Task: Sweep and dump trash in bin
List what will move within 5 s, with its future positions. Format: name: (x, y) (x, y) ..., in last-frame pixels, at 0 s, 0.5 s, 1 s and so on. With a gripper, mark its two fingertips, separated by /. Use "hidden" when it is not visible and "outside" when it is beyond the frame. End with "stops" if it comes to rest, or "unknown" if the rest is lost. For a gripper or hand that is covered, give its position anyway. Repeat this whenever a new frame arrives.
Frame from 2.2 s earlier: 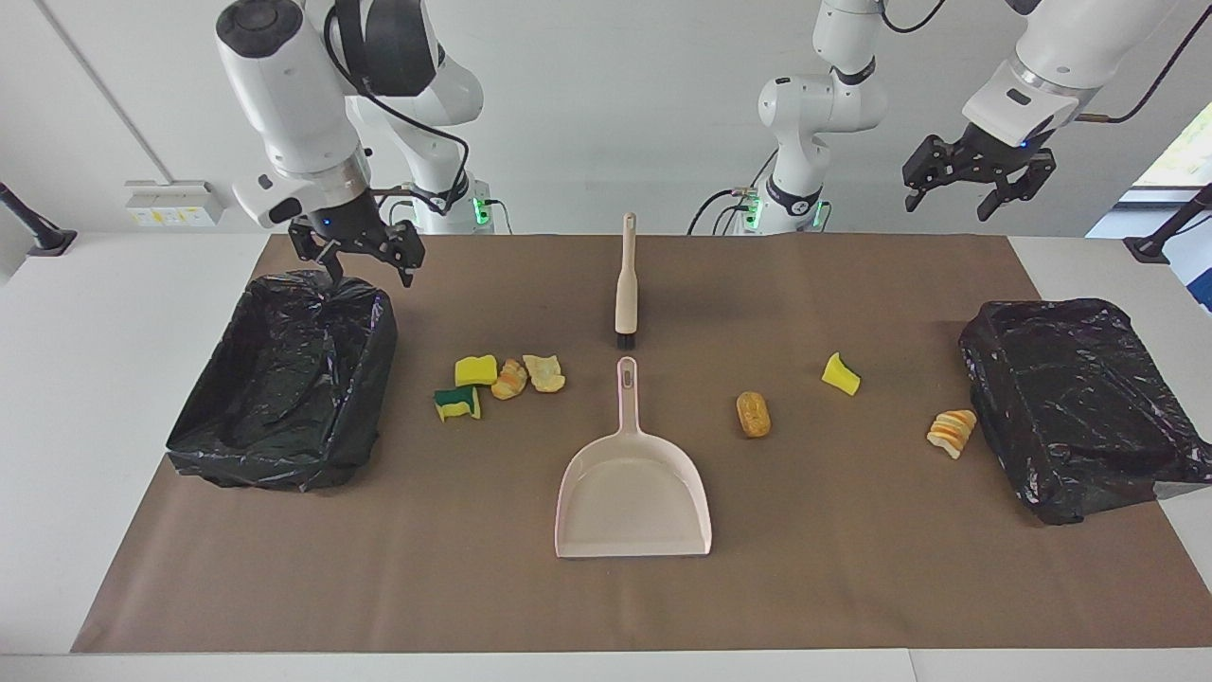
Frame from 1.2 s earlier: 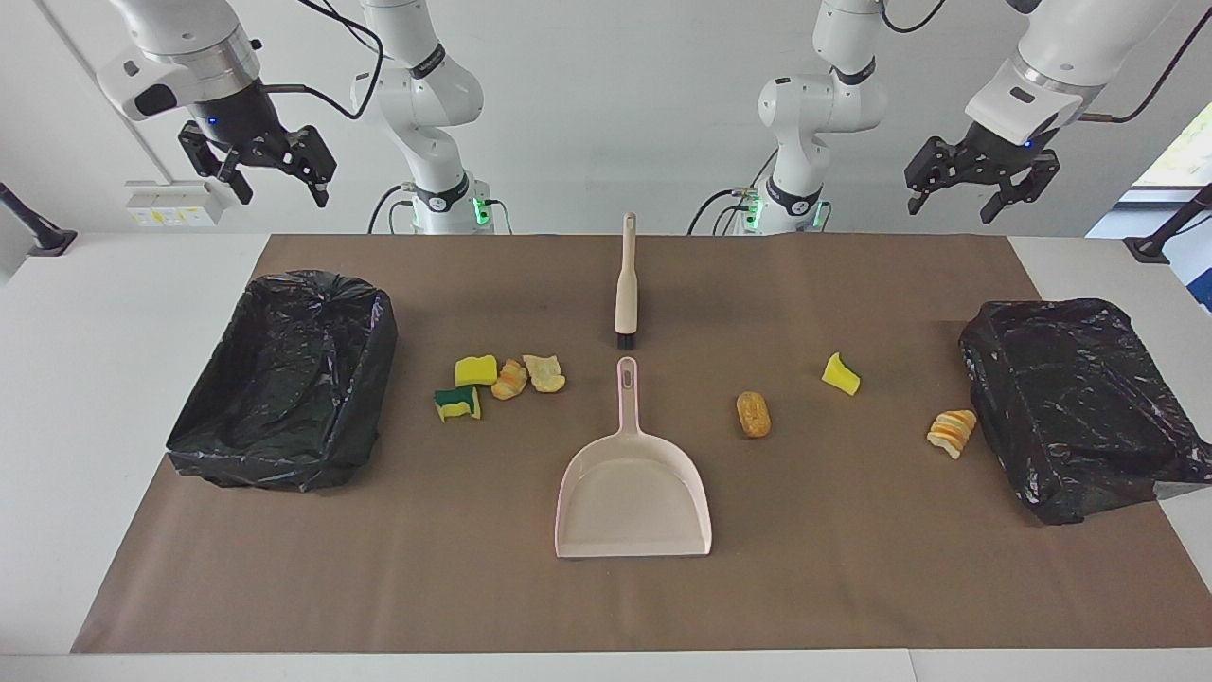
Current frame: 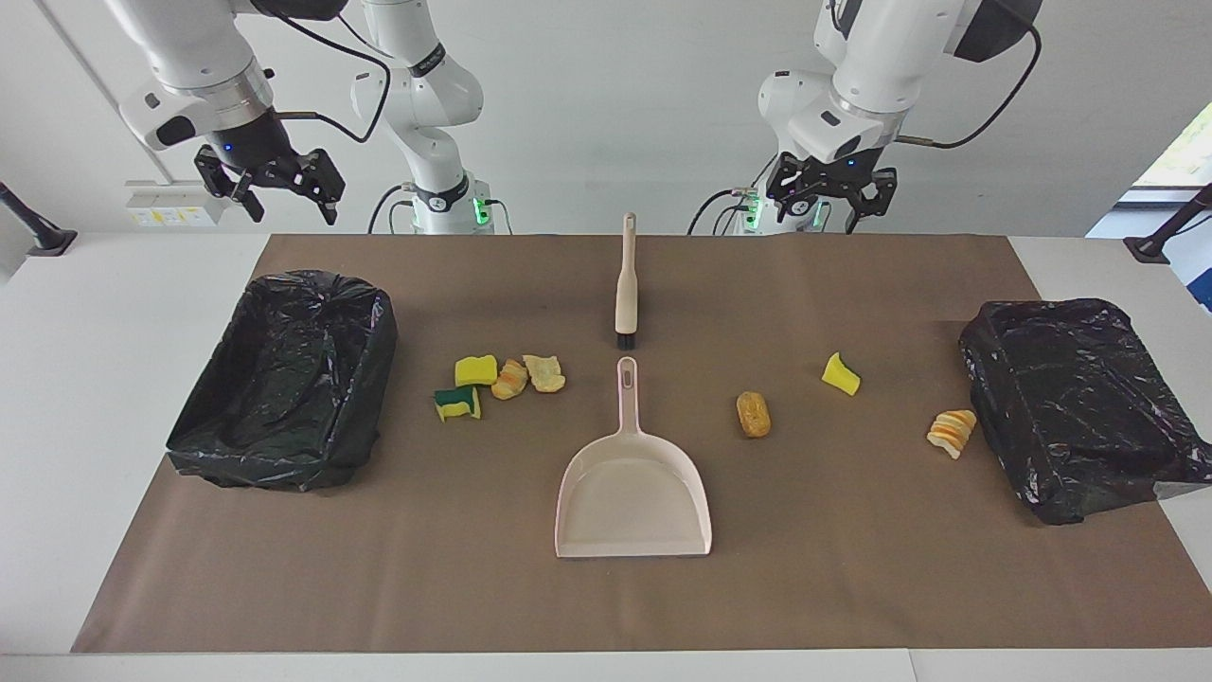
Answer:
beige hand brush: (627, 290) (627, 290) (627, 290) (627, 290) (628, 294) (660, 317) (721, 352) (754, 357) (768, 339) (824, 344) (920, 397)
brown bread roll: (754, 413) (754, 413) (754, 413) (754, 413) (754, 413) (754, 413) (771, 409) (797, 402) (809, 400) stops
robot's left gripper: (784, 219)/(847, 229) (680, 237)/(732, 247) (619, 242)/(663, 250) (606, 245)/(648, 253) (617, 252)/(637, 255) (644, 269)/(657, 270) (706, 324)/(719, 322) (720, 313)/(731, 307) (745, 297)/(756, 290) (814, 316)/(828, 311) (924, 362)/(940, 360)
robot's right gripper: (263, 218)/(331, 221) (264, 218)/(331, 221) (274, 218)/(339, 222) (285, 237)/(349, 241) (380, 301)/(443, 305) (449, 375)/(511, 381) (525, 392)/(583, 399) (586, 401)/(641, 403) (592, 402)/(646, 402) (613, 397)/(638, 396) (614, 387)/(632, 383)

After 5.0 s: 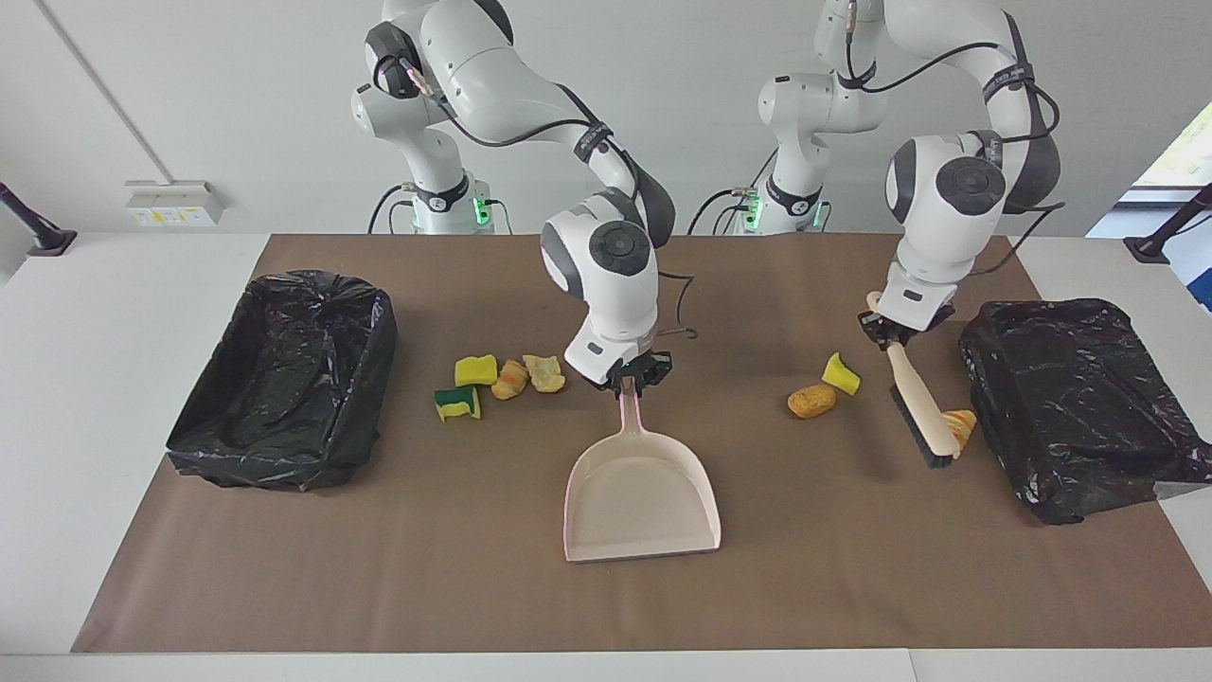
pink dustpan: (640, 487) (650, 403) (648, 389) (642, 348) (642, 339) (635, 350) stops
beige hand brush: (917, 396) (979, 419) (964, 416) (886, 397) (851, 379) (875, 361) (863, 356) (747, 349) (694, 324) (675, 302) (721, 280)
brown bread roll: (810, 400) (810, 400) (810, 400) (806, 399) (784, 398) (782, 398) (770, 398) (699, 398) (650, 382) (621, 368) (610, 367)
yellow sponge wedge: (841, 375) (841, 375) (841, 375) (837, 372) (816, 358) (812, 358) (800, 357) (724, 347) (667, 340) (630, 341) (627, 338)
striped croissant piece: (951, 432) (949, 432) (941, 428) (884, 407) (824, 398) (826, 396) (811, 397) (728, 397) (678, 383) (649, 375) (640, 373)
robot's left gripper: (919, 361)/(935, 358) (958, 369)/(974, 368) (940, 365)/(957, 365) (858, 347)/(873, 346) (837, 314)/(852, 312) (877, 317)/(892, 316) (821, 315)/(835, 314) (735, 304)/(748, 305) (661, 264)/(674, 266) (677, 258)/(690, 259) (709, 235)/(722, 234)
robot's right gripper: (616, 390)/(634, 386) (567, 338)/(579, 326) (549, 344)/(553, 329) (561, 332)/(564, 317) (553, 331)/(556, 317) (556, 324)/(561, 310) stops

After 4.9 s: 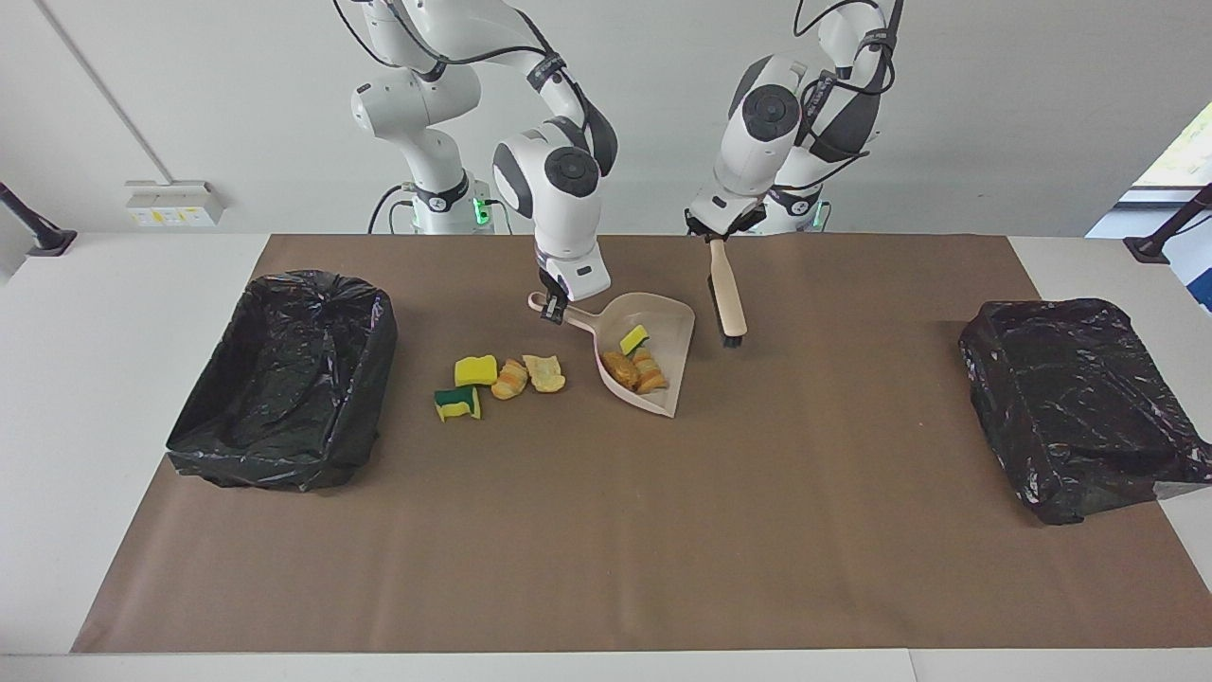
pink dustpan: (638, 347) (602, 345) (514, 335) (284, 339) (226, 331) (189, 339) (174, 334) (223, 348) (362, 389) (502, 435) (595, 457)
beige hand brush: (723, 284) (712, 265) (683, 256) (663, 261) (663, 261) (663, 261) (663, 261) (663, 261) (663, 261) (663, 261) hidden
brown bread roll: (619, 368) (575, 366) (478, 360) (240, 362) (203, 353) (271, 377) (303, 409) stops
yellow sponge wedge: (634, 339) (596, 335) (508, 322) (278, 327) (247, 321) (288, 342) (294, 341) hidden hidden (294, 341) (294, 341)
striped croissant piece: (648, 373) (607, 371) (516, 362) (285, 364) (249, 358) (304, 376) (314, 374) hidden hidden (314, 375) (314, 375)
robot's left gripper: (708, 240)/(721, 239) (691, 226)/(704, 224) (658, 222)/(670, 220) (652, 228)/(664, 227) (645, 232)/(673, 229) (662, 256)/(709, 254) (750, 265)/(808, 267) (817, 238)/(884, 239) (841, 220)/(909, 219) (871, 225)/(939, 227) (887, 217)/(953, 219)
robot's right gripper: (555, 323)/(560, 309) (497, 310)/(505, 295) (334, 295)/(348, 280) (174, 290)/(190, 276) (80, 280)/(95, 265) (62, 297)/(72, 281) (40, 290)/(50, 273) (91, 264)/(113, 253) (311, 289)/(335, 283) (488, 340)/(509, 338) (631, 374)/(650, 373)

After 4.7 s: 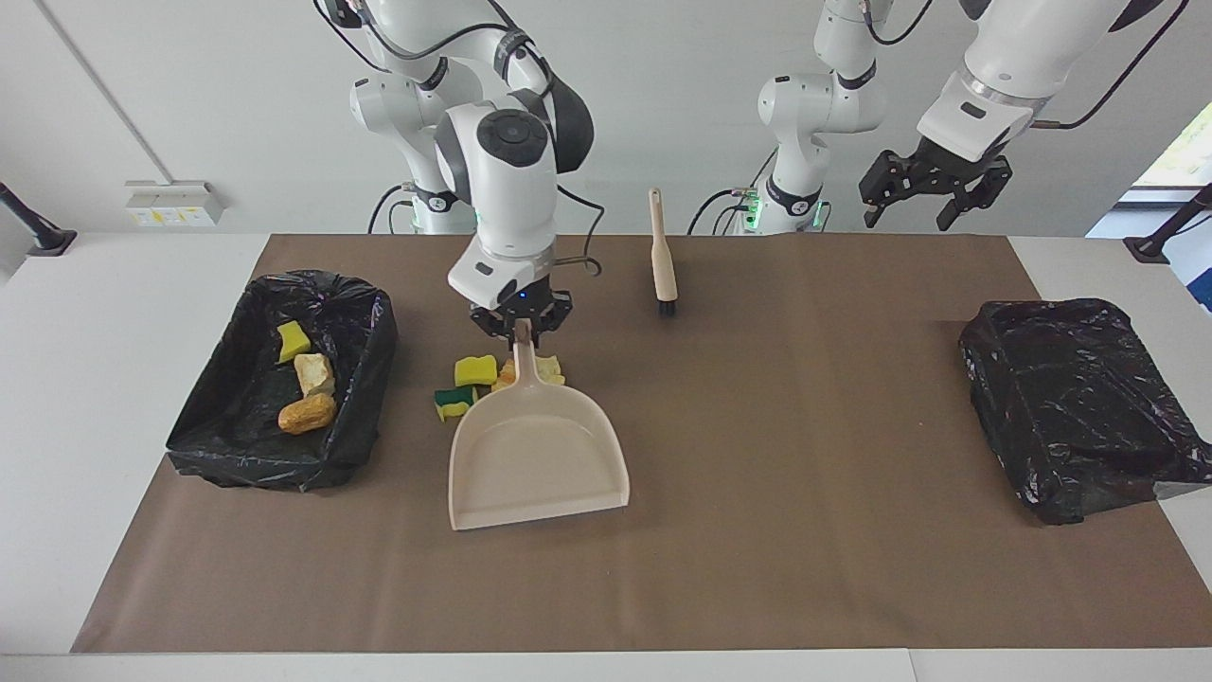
pink dustpan: (536, 449) (631, 461) (690, 464) (697, 458) stops
beige hand brush: (663, 261) hidden hidden hidden (663, 261) (663, 261) (663, 261) (662, 261) (659, 261) (633, 253) (564, 264)
robot's left gripper: (879, 219)/(945, 222) (887, 217)/(952, 220) (878, 226)/(943, 229) (877, 227)/(942, 230) (873, 231)/(940, 235) (795, 310)/(860, 320) (691, 376)/(746, 391) (669, 383)/(720, 395) (682, 396)/(711, 401) (711, 407)/(730, 413) (746, 395)/(760, 407)
robot's right gripper: (549, 354)/(569, 352) (658, 380)/(676, 379) (680, 374)/(699, 373) (631, 355)/(684, 357) (595, 260)/(649, 261) (605, 207)/(651, 203) (635, 223)/(677, 221) (642, 226)/(671, 224) (645, 225)/(656, 224) (597, 201)/(610, 202) (533, 239)/(547, 239)

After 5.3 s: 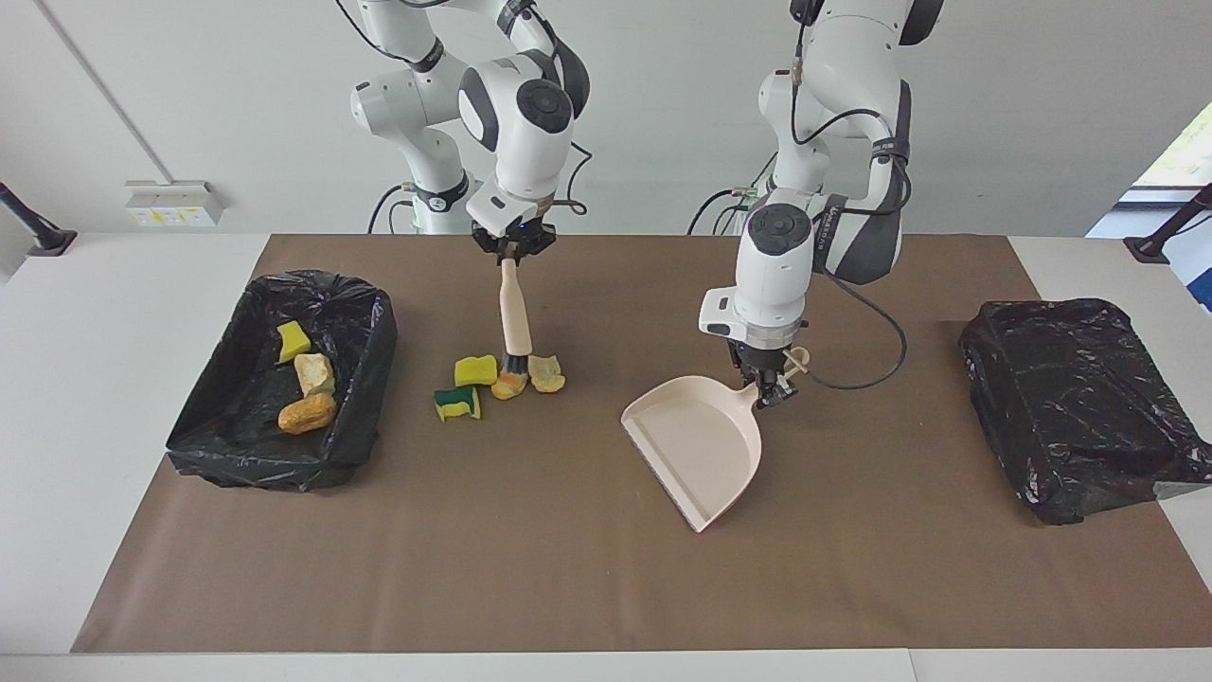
pink dustpan: (701, 439) (685, 411) (648, 362) (642, 351) (652, 352) (670, 357) (677, 360) (678, 360) (681, 356) (695, 359) (744, 372)
beige hand brush: (513, 309) (436, 345) (453, 358) (522, 343) (582, 321) (574, 319) (528, 329) (565, 328) (619, 312) (621, 304) (606, 279)
yellow sponge block: (475, 369) (475, 369) (484, 364) (554, 352) (617, 334) (642, 335) (645, 335) (646, 335) (673, 330) (696, 339) (747, 353)
green and yellow sponge piece: (456, 402) (456, 402) (467, 396) (533, 382) (603, 364) (609, 364) (577, 364) (599, 350) (647, 337) (666, 337) (715, 349)
small golden pastry: (508, 379) (508, 379) (510, 379) (571, 377) (633, 363) (657, 368) (661, 369) (661, 369) (664, 366) (678, 367) (725, 380)
pale bread chunk: (543, 373) (543, 373) (544, 373) (603, 377) (658, 379) (680, 387) (683, 388) (684, 388) (686, 385) (699, 388) (750, 402)
robot's left gripper: (752, 390)/(763, 404) (728, 369)/(733, 384) (705, 340)/(708, 354) (699, 326)/(703, 340) (707, 328)/(712, 342) (737, 347)/(741, 361) (737, 348)/(741, 362) (737, 347)/(740, 361) (739, 346)/(742, 360) (755, 350)/(758, 365) (807, 364)/(810, 379)
robot's right gripper: (474, 275)/(488, 276) (420, 302)/(434, 303) (442, 306)/(456, 306) (510, 294)/(523, 292) (573, 273)/(585, 270) (558, 258)/(571, 254) (500, 282)/(513, 279) (539, 285)/(552, 281) (610, 265)/(622, 262) (626, 257)/(638, 254) (593, 229)/(607, 227)

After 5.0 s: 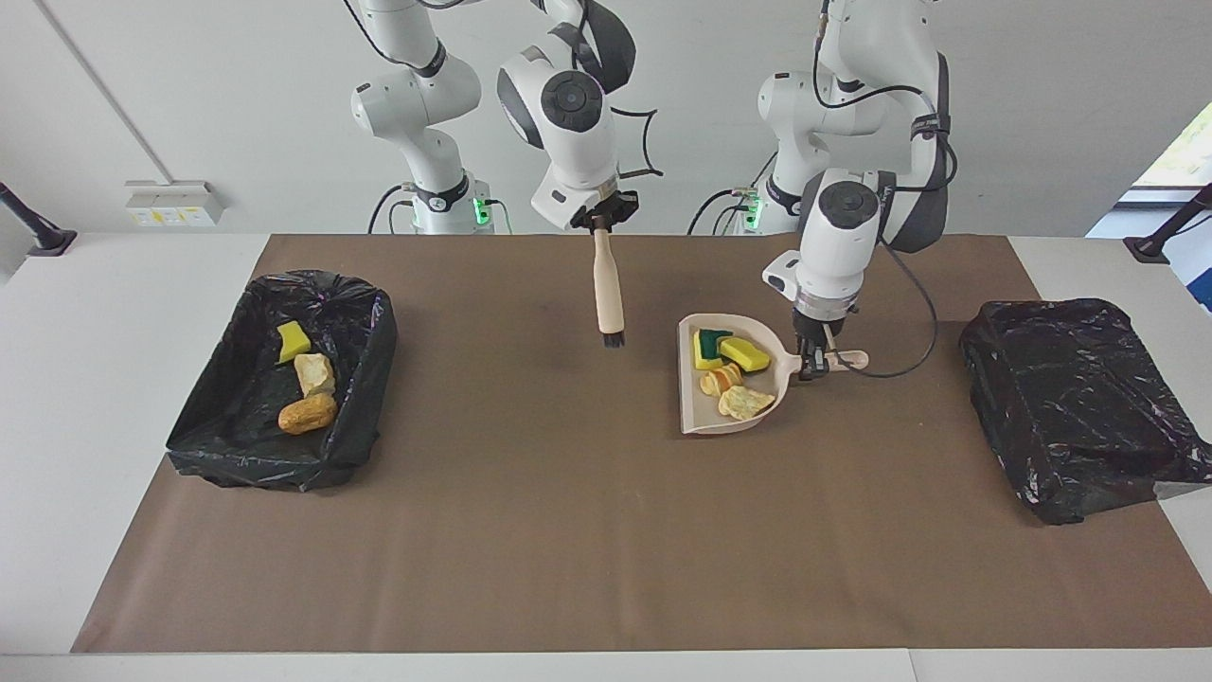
pink dustpan: (739, 371) (855, 371) (1016, 344) (1125, 337) (1166, 342) (1188, 340) (1205, 328) (1132, 350) (988, 384) (844, 433) (744, 455)
beige hand brush: (606, 280) (625, 272) (642, 286) (636, 294) stops
yellow sponge block: (742, 352) (855, 346) (1008, 317) (1122, 310) (1137, 323) (1107, 335) (1095, 338) hidden (1106, 339) stops
green and yellow sponge piece: (710, 349) (814, 346) (964, 320) (1071, 314) (1082, 326) (1050, 337) (1038, 341) hidden (1038, 341) stops
small golden pastry: (720, 379) (840, 378) (1005, 352) (1115, 346) (1129, 362) (1103, 378) (1093, 385) hidden (1093, 385) stops
pale bread chunk: (744, 402) (878, 402) (1053, 374) (1165, 363) (1161, 391) (1107, 430) (1086, 455) stops
robot's left gripper: (801, 364)/(804, 379) (926, 352)/(937, 369) (1084, 312)/(1102, 327) (1207, 297)/outside outside outside outside outside (1071, 331)/(1087, 348) (886, 372)/(905, 385) (739, 381)/(759, 385)
robot's right gripper: (594, 231)/(608, 230) (623, 219)/(637, 219) (634, 245)/(646, 245) (625, 251)/(637, 251) (623, 254)/(642, 254) (614, 253)/(650, 253) (608, 262)/(656, 261) (516, 283)/(572, 289) (372, 269)/(437, 272) (295, 213)/(363, 215) (268, 215)/(334, 219)

